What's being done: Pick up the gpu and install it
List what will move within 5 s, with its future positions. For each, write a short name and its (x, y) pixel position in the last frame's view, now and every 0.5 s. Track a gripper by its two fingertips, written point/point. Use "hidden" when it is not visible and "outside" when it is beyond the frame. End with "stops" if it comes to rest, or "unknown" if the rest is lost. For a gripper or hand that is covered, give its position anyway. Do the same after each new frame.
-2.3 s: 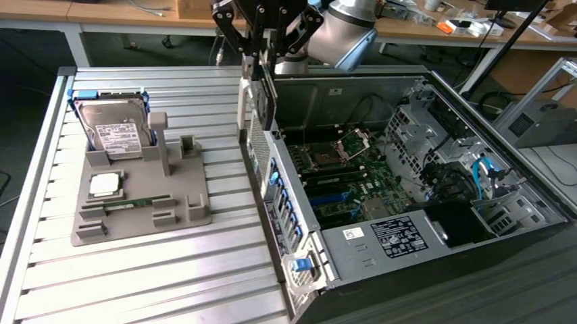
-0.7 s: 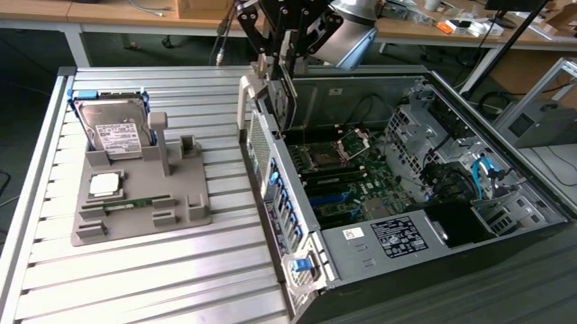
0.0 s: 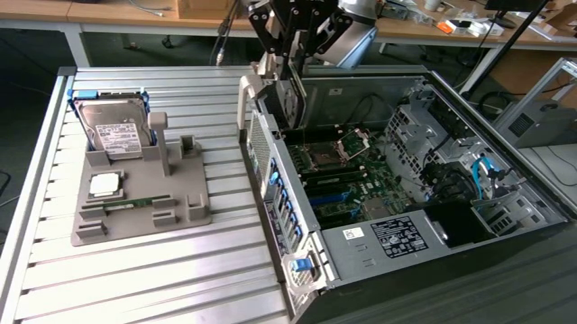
graphics card: (292, 95) (297, 94) (302, 94) (306, 94) (310, 94) (314, 94) (317, 94) (318, 94) (319, 94) stops
gripper: (293, 75)/(282, 75) (299, 75)/(287, 75) (303, 75)/(292, 75) (307, 75)/(297, 75) (312, 75)/(301, 75) (315, 75)/(305, 75) (318, 75)/(307, 75) (319, 75)/(309, 75) (320, 75)/(309, 75) stops

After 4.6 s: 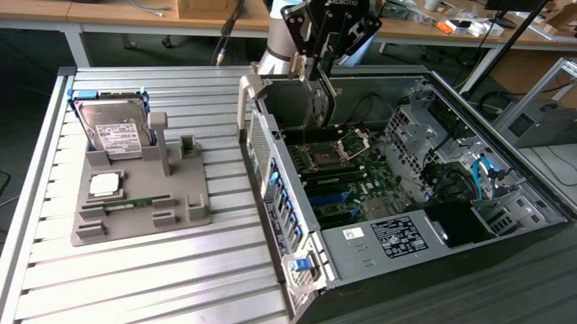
graphics card: (320, 94) (324, 94) (327, 94) (329, 95) (331, 95) (334, 96) (336, 98) (338, 100) (341, 102) (348, 104) (355, 105)
gripper: (321, 76)/(310, 76) (325, 76)/(314, 76) (329, 76)/(319, 76) (331, 77)/(321, 77) (333, 78)/(323, 78) (335, 79)/(325, 79) (337, 80)/(326, 80) (339, 82)/(329, 82) (343, 84)/(332, 85) (351, 86)/(340, 87) (356, 88)/(346, 88)

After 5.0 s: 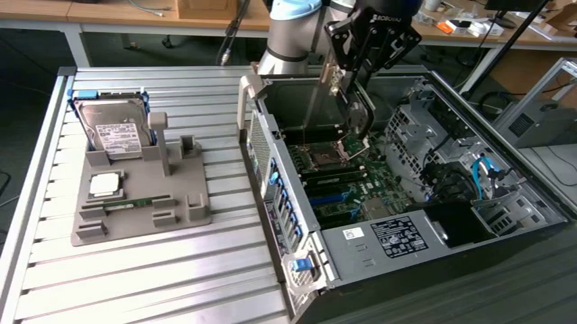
graphics card: (355, 105) (357, 106) (359, 106) (362, 107) (363, 107) (365, 108) (367, 109) (370, 110) (373, 110) (378, 111) (383, 113)
gripper: (356, 88)/(346, 88) (359, 89)/(349, 89) (362, 90)/(352, 90) (364, 90)/(354, 91) (365, 91)/(355, 92) (366, 92)/(357, 92) (368, 93)/(359, 93) (372, 93)/(362, 93) (376, 93)/(367, 94) (380, 94)/(371, 94) (385, 95)/(376, 95)

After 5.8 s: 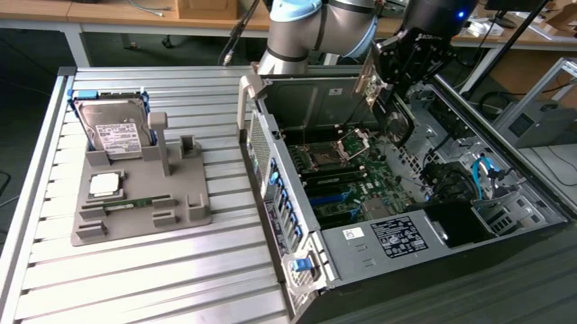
gripper: (393, 97)/(384, 98) (396, 101)/(387, 102) (400, 107)/(392, 107) stops

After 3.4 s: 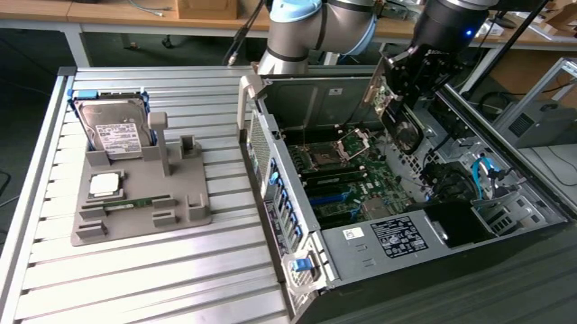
graphics card: (397, 119) (396, 118) (395, 117) (393, 116) (392, 115) (391, 115) (390, 115) stops

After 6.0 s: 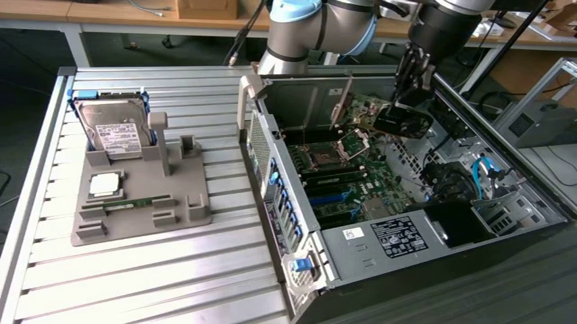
graphics card: (383, 115) (382, 116) (381, 117) (380, 118) (380, 119) (380, 119) (380, 121) (380, 123) (381, 125) (381, 128) (380, 130)
gripper: (391, 107)/(392, 114) (391, 108)/(392, 114) (390, 108)/(392, 114) (389, 108)/(392, 115) (388, 109)/(392, 115) (388, 109)/(392, 116) (388, 109)/(392, 116) (389, 111)/(394, 118) (391, 114)/(395, 121) (391, 117)/(396, 124) (390, 119)/(395, 126)

